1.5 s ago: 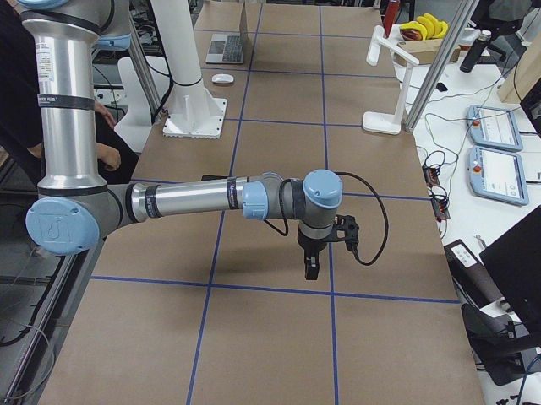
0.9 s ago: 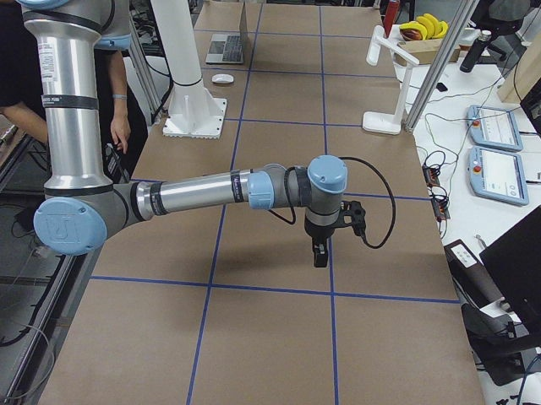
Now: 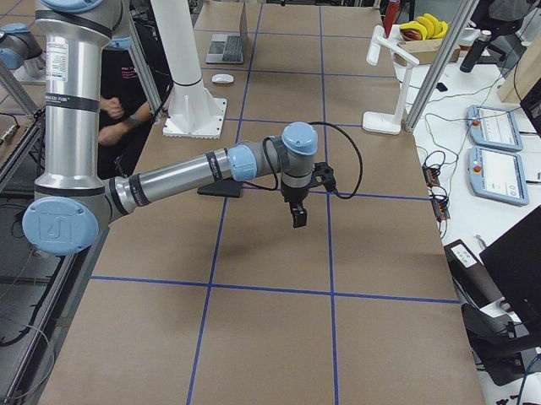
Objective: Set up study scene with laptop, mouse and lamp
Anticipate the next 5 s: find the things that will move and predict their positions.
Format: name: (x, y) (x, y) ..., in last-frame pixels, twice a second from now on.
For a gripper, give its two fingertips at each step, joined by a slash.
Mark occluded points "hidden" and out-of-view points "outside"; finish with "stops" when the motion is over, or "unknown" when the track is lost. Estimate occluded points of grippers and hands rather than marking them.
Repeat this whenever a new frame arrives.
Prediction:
robot's left gripper: outside/(282, 5) (276, 3)/(266, 7) (266, 9)/(253, 10) (257, 17)/(243, 16) (255, 21)/(240, 18) (251, 24)/(235, 21) (250, 27)/(234, 23) (250, 26)/(234, 22) (249, 25)/(235, 22) stops
robot's right gripper: (289, 202)/(298, 226) (268, 195)/(276, 218) (254, 185)/(260, 208) (251, 184)/(258, 207) (251, 184)/(258, 207) (252, 184)/(259, 206) (252, 184)/(259, 206) (254, 184)/(262, 206) stops

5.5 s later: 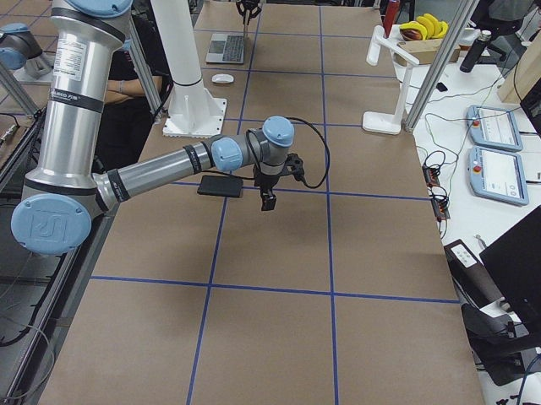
grey laptop: (231, 43) (233, 43) (235, 43) (237, 43) (242, 44) (252, 48) (263, 52) (275, 58) (289, 66) (299, 73) (305, 79)
robot's left gripper: (246, 24)/(242, 23) (246, 23)/(245, 22) (248, 21)/(247, 21) (253, 16)/(252, 16) (257, 14)/(256, 14) (263, 16)/(262, 16) (277, 21)/(276, 21) (292, 28)/(291, 28) (307, 36)/(306, 36) (319, 44)/(318, 44) (325, 54)/(324, 54)
robot's right gripper: (257, 187)/(264, 209) (257, 187)/(264, 209) (259, 186)/(266, 208) (262, 185)/(269, 207) (267, 181)/(273, 203) (269, 178)/(274, 200) (269, 177)/(274, 200) (270, 178)/(274, 201) (270, 173)/(275, 195) stops

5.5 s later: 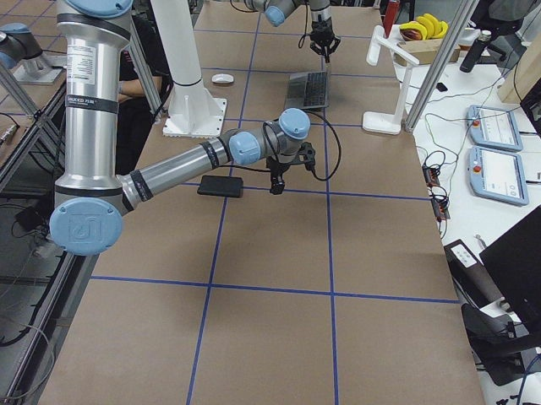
robot's left gripper: (327, 63)/(326, 63) (330, 65)/(329, 65) (333, 69)/(332, 70) (335, 69)/(330, 70) (339, 62)/(323, 65) (328, 58)/(310, 61) (305, 53)/(288, 56) (283, 38)/(271, 42) (278, 37)/(269, 43) stops
robot's right gripper: (268, 168)/(272, 191) (268, 169)/(272, 192) (269, 169)/(272, 192) (269, 169)/(273, 192) (270, 169)/(273, 192) (268, 164)/(272, 187) (257, 161)/(260, 183) (243, 172)/(245, 194) (237, 176)/(236, 197) (233, 175)/(231, 195) (222, 173)/(220, 193)

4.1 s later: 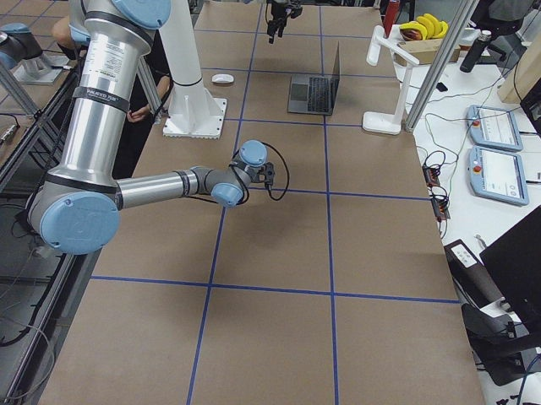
robot's right gripper: (237, 176)/(236, 197) (232, 174)/(230, 195) (221, 173)/(220, 193) (218, 177)/(216, 195) (217, 178)/(216, 195) (217, 178)/(217, 193) (217, 179)/(216, 194) (216, 181)/(215, 195) (216, 181)/(215, 194) stops

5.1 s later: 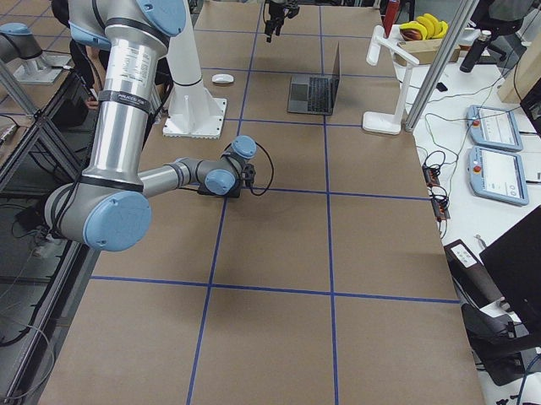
black mouse pad: (221, 186) (221, 186) (221, 186) (221, 186) (221, 186) (225, 184) (231, 180) (237, 177) (257, 161) (282, 140) (304, 121)
robot's right gripper: (213, 185)/(213, 194) (213, 187)/(212, 195) (212, 188)/(212, 196) (212, 189)/(211, 195) (212, 190)/(212, 192) (213, 189)/(213, 190) (217, 184)/(217, 184) (231, 173)/(231, 173) (251, 156)/(251, 157) (276, 126)/(276, 126) (296, 109)/(296, 109)

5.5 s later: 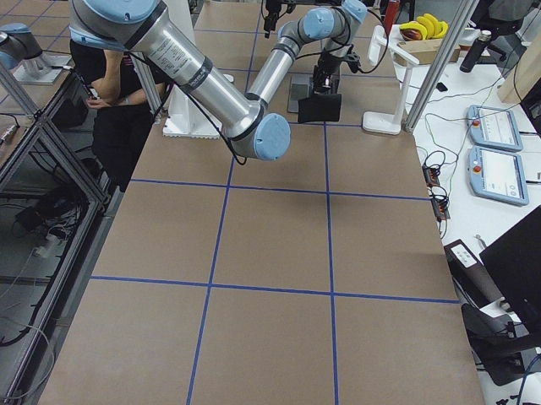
black mouse pad: (320, 108) (308, 135) (304, 145) stops
robot's left gripper: (271, 30)/(265, 37) (271, 31)/(265, 38) (271, 31)/(266, 38) (266, 33)/(264, 41) (251, 44)/(250, 52) (236, 52)/(235, 61) (227, 58)/(225, 69) (225, 64)/(222, 74) stops
robot's right gripper: (312, 97)/(312, 98) (312, 94)/(312, 95) (310, 87)/(315, 100) (312, 104)/(320, 120) (314, 110)/(323, 126) (310, 108)/(319, 126) (309, 113)/(317, 132) stops

